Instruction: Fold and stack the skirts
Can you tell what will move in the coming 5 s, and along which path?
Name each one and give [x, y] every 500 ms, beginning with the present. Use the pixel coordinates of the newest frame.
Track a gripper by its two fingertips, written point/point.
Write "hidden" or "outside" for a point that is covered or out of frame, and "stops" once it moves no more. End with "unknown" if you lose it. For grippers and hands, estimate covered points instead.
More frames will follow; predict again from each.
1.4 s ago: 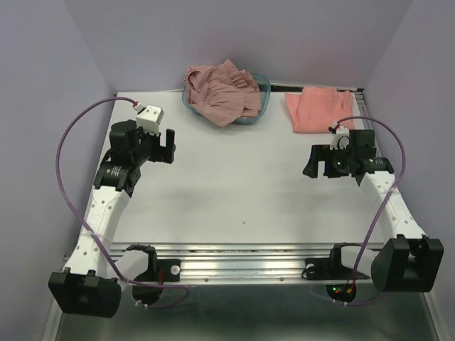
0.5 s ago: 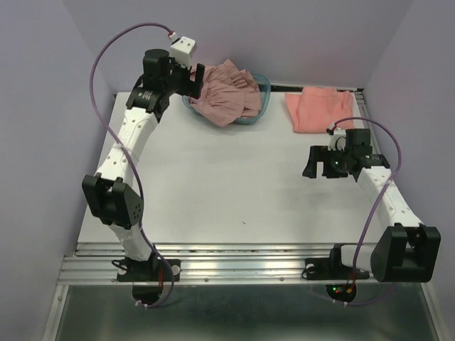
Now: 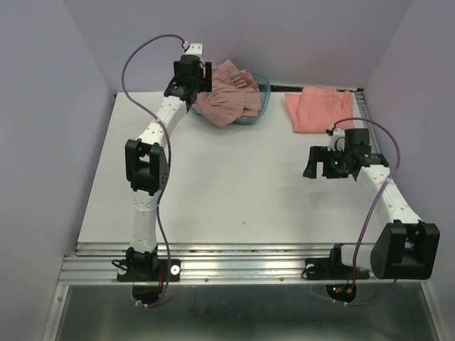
dusty pink ruffled skirt: [223, 92] [223, 92] [223, 92] [223, 92] [223, 92] [223, 92] [223, 91] [176, 50] [198, 141] [222, 166] [243, 188]
robot's left gripper: [186, 81]/[205, 82] [177, 88]/[195, 86] [185, 92]/[197, 91] [186, 92]/[194, 91] [191, 91]/[197, 90] [194, 93]/[196, 93] [194, 74]/[194, 74] outside [220, 76]/[220, 76] [208, 171]/[208, 171] [198, 166]/[198, 166]
robot's right gripper: [304, 173]/[325, 173] [304, 173]/[325, 173] [305, 174]/[326, 174] [305, 175]/[325, 175] [305, 175]/[326, 175] [305, 177]/[326, 177] [306, 175]/[327, 175] [308, 168]/[330, 167] [304, 161]/[324, 158] [299, 167]/[312, 164] [265, 155]/[276, 152]

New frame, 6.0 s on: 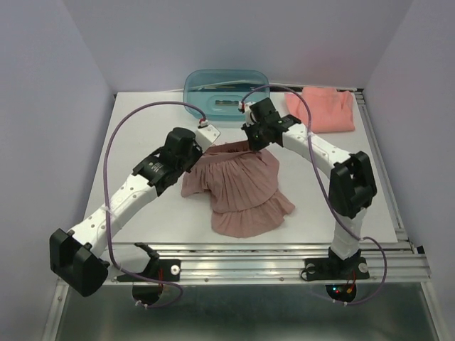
dusty pink ruffled skirt: [240, 187] [232, 161] [229, 112] [237, 159] [239, 223] [239, 227] [244, 198] [243, 180] [244, 130] [269, 196] [276, 216]
robot's left gripper: [188, 152]/[188, 152] [178, 124]/[178, 124] [183, 85]/[183, 85] [179, 124]/[179, 124] [183, 199]/[183, 199] [192, 182]/[192, 182] [204, 158]/[204, 158] [207, 137]/[207, 137] [195, 105]/[195, 105] [185, 184]/[192, 209] [202, 178]/[206, 197]
robot's right gripper: [254, 145]/[254, 145] [265, 122]/[265, 122] [275, 77]/[275, 77] [290, 109]/[290, 109] [298, 190]/[298, 190] [280, 182]/[280, 182] [278, 152]/[281, 150] [281, 141]/[281, 141] [292, 111]/[294, 110] [310, 196]/[318, 173] [306, 182]/[316, 167]

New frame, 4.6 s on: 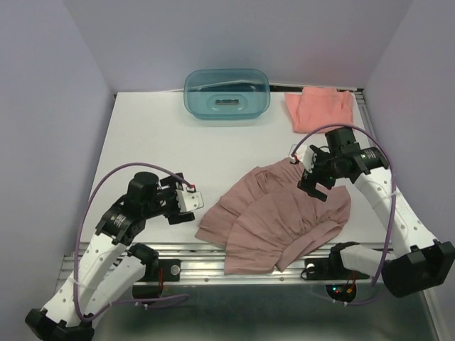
dusty pink ruffled skirt: [276, 216] [276, 216] [276, 216] [252, 197] [245, 190] [245, 190] [245, 191] [247, 193] [250, 194] stops
robot's left gripper: [184, 183]/[191, 208] [211, 179]/[215, 196] [197, 162]/[207, 173] [183, 156]/[194, 164] [214, 157]/[224, 169] [205, 155]/[217, 162] [198, 152]/[211, 158] [198, 151]/[211, 156] [198, 153]/[210, 159] [216, 165]/[225, 174] [237, 192]/[238, 210]
robot's right gripper: [309, 194]/[316, 170] [309, 184]/[319, 172] [298, 195]/[304, 189] [253, 158]/[262, 151] [295, 144]/[306, 142] [284, 167]/[292, 167] [277, 171]/[284, 171] [285, 166]/[285, 166] [300, 189]/[300, 189] [300, 169]/[309, 168] [281, 179]/[288, 176]

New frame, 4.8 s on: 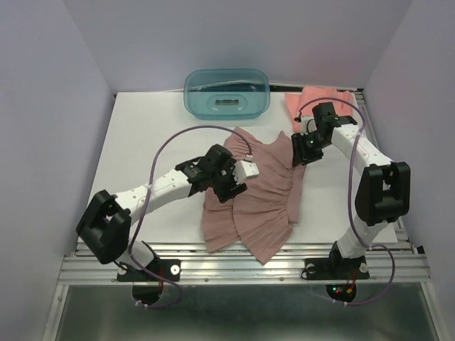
dusty pink ruffled skirt: [252, 192] [252, 192] [252, 192] [252, 191] [253, 190] [252, 191] [252, 192] [253, 187] [255, 181] [257, 175] [257, 173]
robot's left gripper: [229, 182]/[235, 197] [223, 193]/[224, 212] [215, 190]/[217, 209] [218, 208]/[215, 228] [220, 219]/[216, 233] [215, 223]/[215, 223] [219, 178]/[219, 178] [228, 142]/[228, 142] [239, 136]/[239, 136] [232, 129]/[242, 143] [217, 134]/[228, 147]
robot's right gripper: [293, 166]/[301, 164] [292, 194]/[296, 188] [293, 223]/[295, 209] [290, 223]/[291, 209] [290, 213]/[290, 213] [290, 213]/[290, 213] [289, 207]/[289, 207] [296, 183]/[296, 183] [297, 182]/[297, 182] [296, 169]/[297, 167] [293, 155]/[300, 150]

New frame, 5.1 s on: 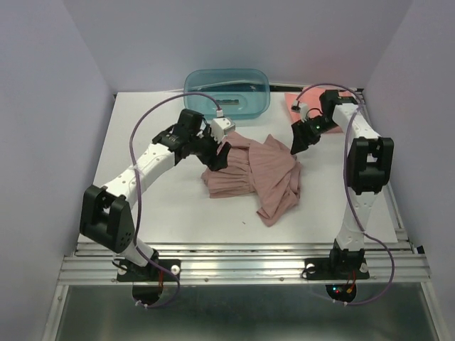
dusty pink ruffled skirt: [257, 173] [256, 176] [251, 180] [247, 183] stops
robot's left gripper: [218, 154]/[228, 166] [228, 176]/[234, 181] [210, 132]/[220, 139] [238, 160]/[244, 177] [254, 166]/[259, 184] [265, 163]/[272, 181] [262, 156]/[265, 161] [267, 155]/[272, 163] [270, 164]/[272, 167] [270, 159]/[270, 159] [264, 149]/[264, 149]
robot's right gripper: [291, 154]/[298, 149] [288, 178]/[289, 177] [270, 194]/[275, 195] [277, 194]/[283, 195] [279, 196]/[283, 197] [277, 201]/[283, 203] [278, 202]/[282, 204] [277, 203]/[282, 205] [277, 203]/[283, 206] [277, 205]/[282, 208] [277, 204]/[279, 205]

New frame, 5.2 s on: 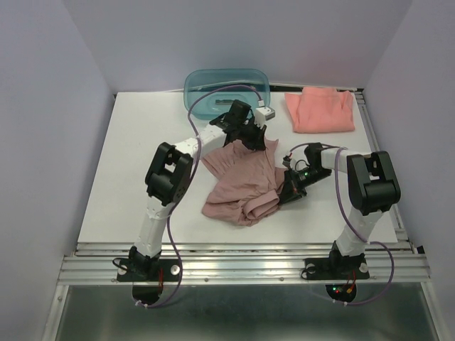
robot's left gripper: [265, 148]/[265, 148] [266, 143]/[267, 143] [250, 135]/[256, 142] [256, 190]/[259, 205] [263, 196]/[266, 208] [269, 194]/[269, 194] [274, 201]/[275, 201] [275, 200]/[276, 202] [241, 165]/[248, 181] [208, 180]/[216, 192] [218, 186]/[223, 195]

